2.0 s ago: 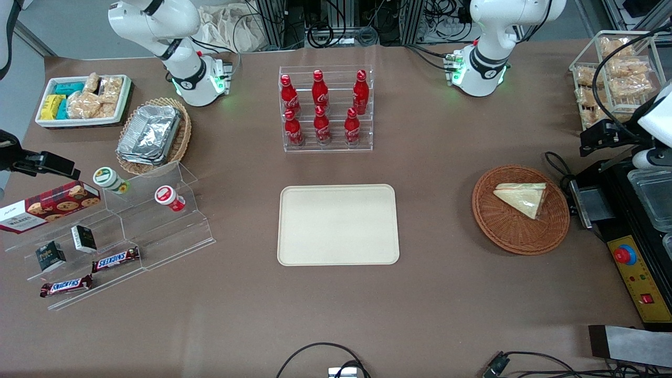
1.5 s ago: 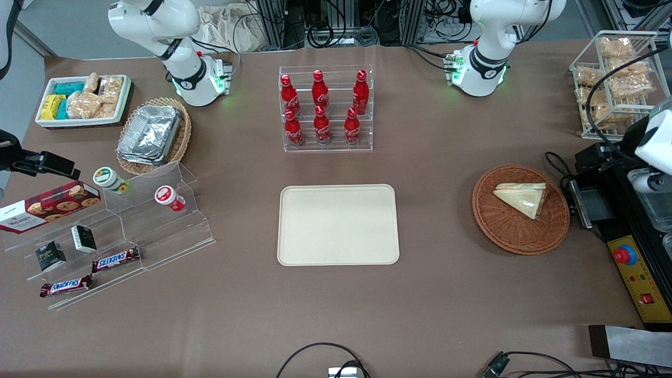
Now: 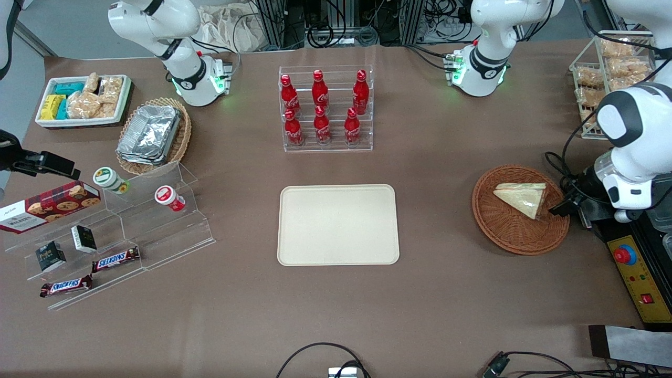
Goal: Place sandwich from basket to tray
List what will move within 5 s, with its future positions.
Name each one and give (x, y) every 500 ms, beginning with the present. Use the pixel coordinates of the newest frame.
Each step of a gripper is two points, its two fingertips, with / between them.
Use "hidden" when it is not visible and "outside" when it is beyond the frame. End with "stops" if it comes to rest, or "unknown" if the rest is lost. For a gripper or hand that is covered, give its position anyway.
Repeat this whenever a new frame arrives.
gripper: (553, 212)/(569, 191) (544, 211)/(558, 189) (536, 212)/(549, 191) (533, 212)/(544, 192) (533, 213)/(545, 193) (538, 212)/(551, 189) (541, 210)/(553, 186) (536, 207)/(547, 185) (532, 206)/(543, 184) (531, 205)/(539, 187) (532, 200)/(535, 195)

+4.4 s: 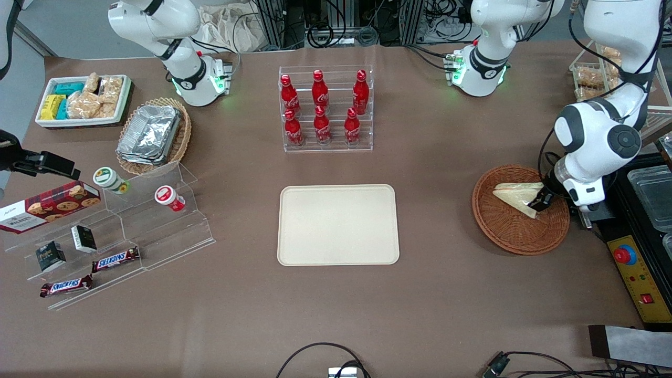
wrapped triangular sandwich: (523, 197) (521, 197) (529, 191) (537, 186) (526, 185) (502, 183) (467, 180) (441, 183) hidden hidden hidden
gripper: (531, 206)/(540, 186) (532, 201)/(535, 194) (543, 194)/(546, 190) (550, 190)/(554, 187) (536, 188)/(542, 187) (512, 183)/(518, 182) (471, 180)/(477, 181) (438, 188)/(444, 188) (420, 191)/(426, 191) (398, 196)/(404, 196) (392, 201)/(397, 201)

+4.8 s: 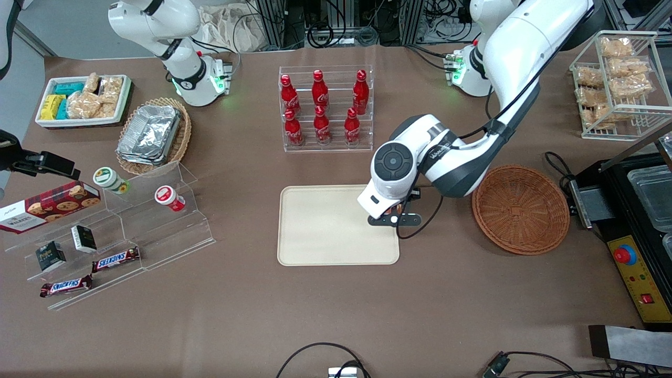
gripper: (393, 200)/(398, 200) (388, 205)/(393, 205) (385, 211)/(390, 210) (381, 213)/(386, 213) (379, 217)/(384, 217) (375, 219)/(386, 218) (375, 224)/(400, 222) (391, 231)/(421, 226) (431, 234)/(466, 225) (482, 233)/(522, 225) (548, 224)/(595, 218)

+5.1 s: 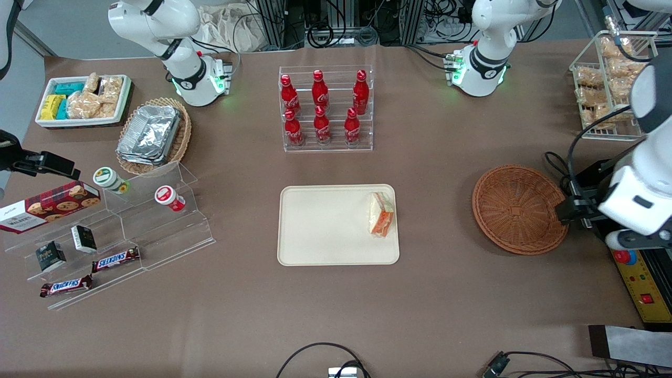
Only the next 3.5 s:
gripper: (564, 221)/(612, 216) (608, 211)/(655, 204) (605, 208)/(653, 202) (601, 207)/(649, 201) (600, 205)/(649, 199) (613, 188)/(664, 184) (602, 167)/(654, 164) (588, 144)/(638, 143)

